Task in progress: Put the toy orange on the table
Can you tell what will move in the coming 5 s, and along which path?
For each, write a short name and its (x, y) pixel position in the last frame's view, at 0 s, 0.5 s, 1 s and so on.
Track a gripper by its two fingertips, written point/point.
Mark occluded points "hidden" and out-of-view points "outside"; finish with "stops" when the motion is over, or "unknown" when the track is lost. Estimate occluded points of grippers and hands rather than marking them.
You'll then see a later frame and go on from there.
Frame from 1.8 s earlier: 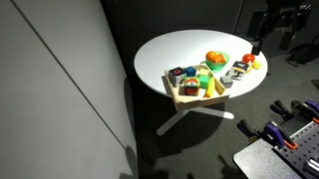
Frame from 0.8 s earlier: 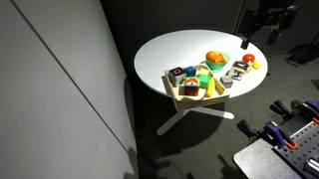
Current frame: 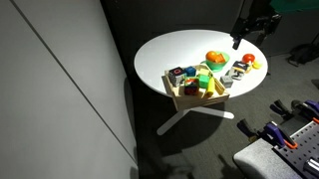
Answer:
gripper: (257, 46)/(236, 49) (254, 48)/(235, 52) (251, 48)/(234, 52) (251, 49)/(234, 53) (251, 50)/(234, 54) (249, 50)/(231, 52) (238, 47)/(222, 48) (231, 50)/(216, 51) (228, 51)/(214, 52) (227, 48)/(213, 50) (224, 49)/(211, 50)

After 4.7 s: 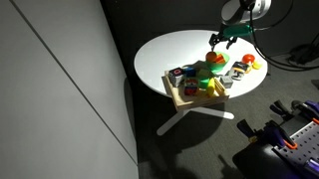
toy orange: (212, 56) (212, 56) (212, 56) (212, 56) (212, 56) (212, 56) (212, 56) (212, 52) (213, 47) (217, 46) (223, 48)
gripper: (227, 48)/(213, 50) (223, 49)/(209, 51) (222, 50)/(209, 52) (222, 52)/(209, 54) (221, 52)/(208, 54) (220, 53)/(207, 56) (216, 54)/(207, 56) (217, 52)/(207, 53) (219, 46)/(209, 48) (223, 44)/(213, 45) (229, 46)/(218, 48)

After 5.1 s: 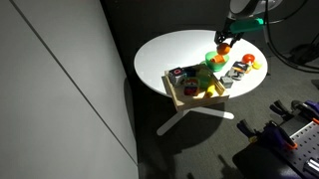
toy orange: (223, 49) (227, 55) (227, 60) (228, 64) (227, 69) (225, 71) stops
gripper: (230, 47)/(218, 49) (233, 54)/(222, 56) (233, 61)/(222, 62) (234, 64)/(223, 65) (233, 67)/(222, 68) (233, 67)/(220, 69) (232, 65)/(218, 67) (231, 57)/(217, 58) (234, 51)/(219, 53) (238, 45)/(223, 48) (244, 37)/(228, 41)

